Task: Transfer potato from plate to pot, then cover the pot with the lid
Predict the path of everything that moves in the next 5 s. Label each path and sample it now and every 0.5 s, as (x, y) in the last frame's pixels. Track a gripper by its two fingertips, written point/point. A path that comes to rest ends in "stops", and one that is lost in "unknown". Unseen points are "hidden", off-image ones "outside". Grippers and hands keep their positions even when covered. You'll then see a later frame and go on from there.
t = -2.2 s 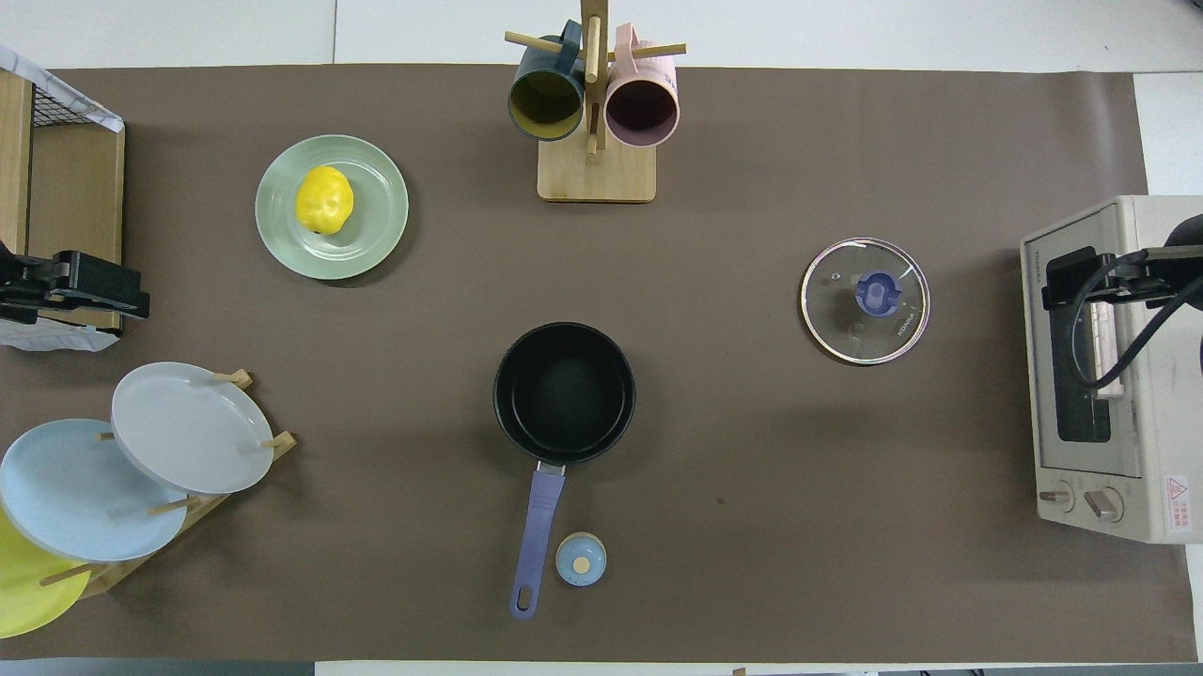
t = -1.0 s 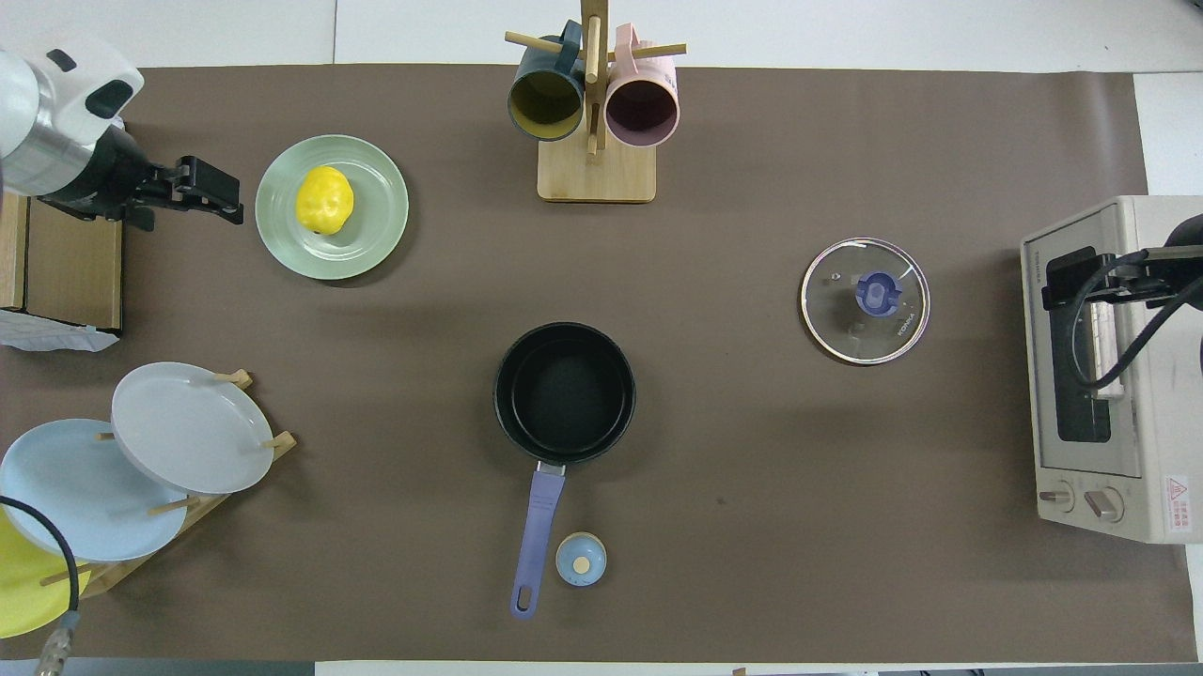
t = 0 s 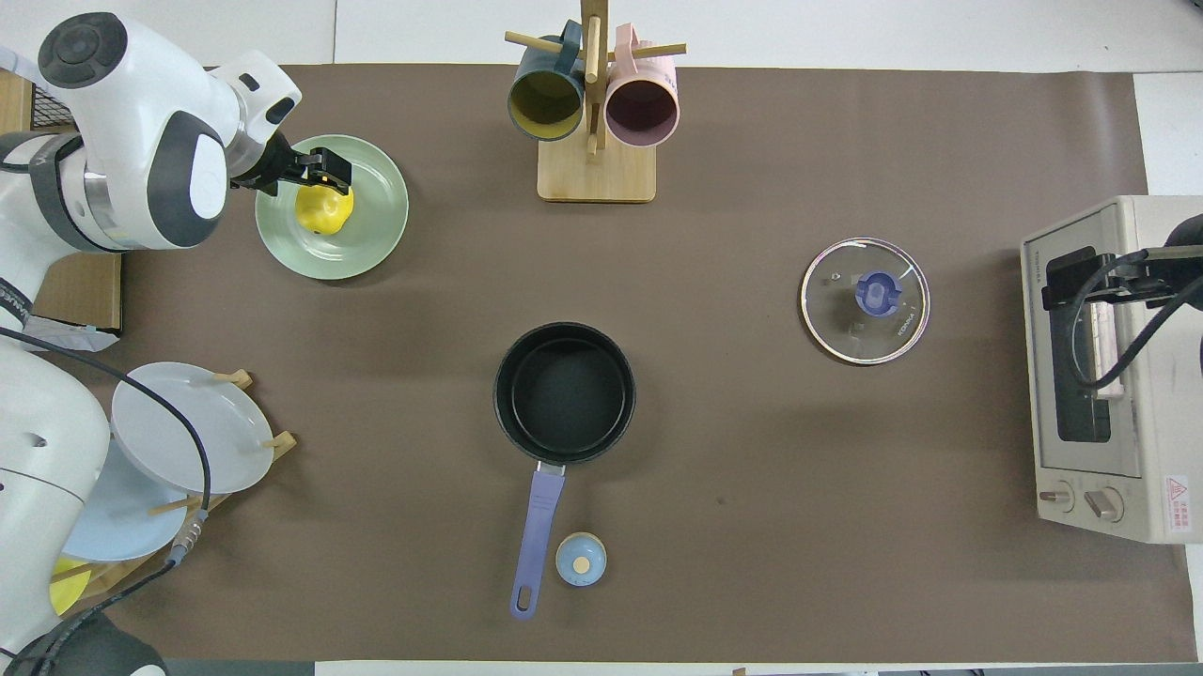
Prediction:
yellow potato: (325, 199) (327, 199) (326, 194) (328, 206) (391, 293) (517, 376) (554, 393) (551, 407) hidden hidden hidden
robot's left gripper: (340, 184)/(275, 186) (355, 202)/(291, 203) (349, 205)/(309, 206) (320, 169)/(275, 176) (455, 310)/(401, 321) (550, 381)/(503, 388) (580, 387)/(536, 393) (584, 404)/(541, 407) (594, 420)/(551, 420) (595, 419)/(552, 419) (594, 402)/(535, 404)
robot's right gripper: (1148, 296)/(1050, 298) (1148, 296)/(1050, 298) (1148, 296)/(1051, 298) (1147, 296)/(1050, 298) (1146, 296)/(1049, 298) (1082, 278)/(995, 294) (937, 251)/(868, 271) (898, 255)/(834, 275) (901, 271)/(840, 293) (895, 278)/(842, 297) (889, 281)/(846, 297)

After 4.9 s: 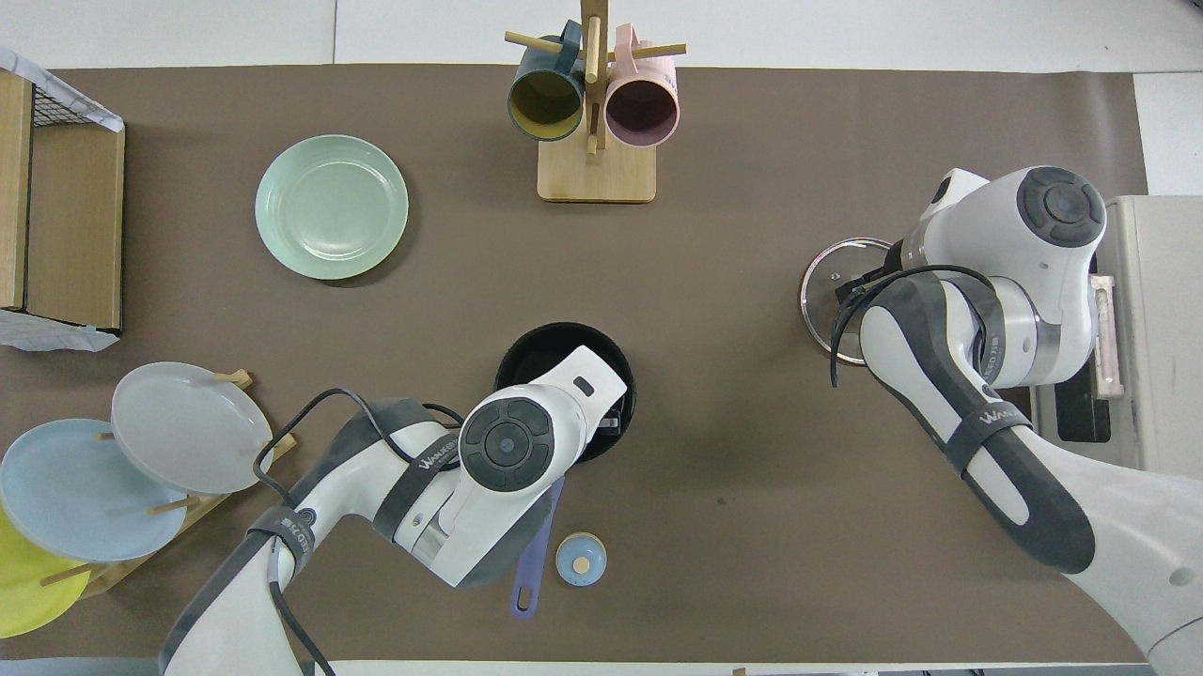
glass lid with blue knob: (865, 300) (837, 300) (809, 300) (685, 327) (571, 379) hidden hidden hidden hidden (560, 391) (564, 392)
robot's left gripper: (593, 415)/(548, 416) (527, 332)/(450, 339) (235, 248)/(139, 261) (133, 281)/(30, 285) (112, 322)/(2, 324) (119, 323)/(10, 326) stops
robot's right gripper: (890, 281)/(845, 297) (888, 282)/(847, 297) (873, 280)/(831, 297) (720, 308)/(667, 320) (595, 362)/(542, 370) (587, 365)/(536, 373) (588, 367)/(537, 375) (587, 369)/(536, 376) (583, 376)/(532, 382) stops

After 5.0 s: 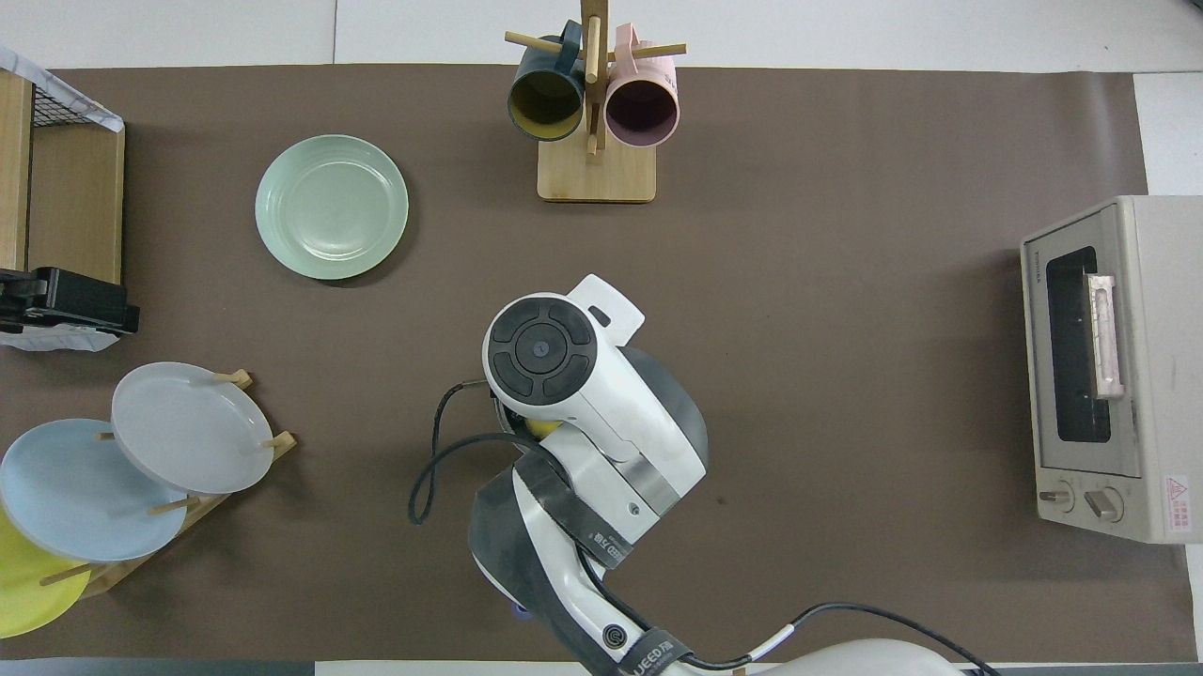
robot's right gripper: (589, 382)/(538, 387) (590, 383)/(535, 388) (607, 370)/(532, 374) (707, 303)/(623, 308) (975, 231)/(879, 248) (1043, 270)/(943, 289) (1059, 280)/(961, 297) (1067, 289)/(970, 305) (1077, 306)/(981, 319) stops

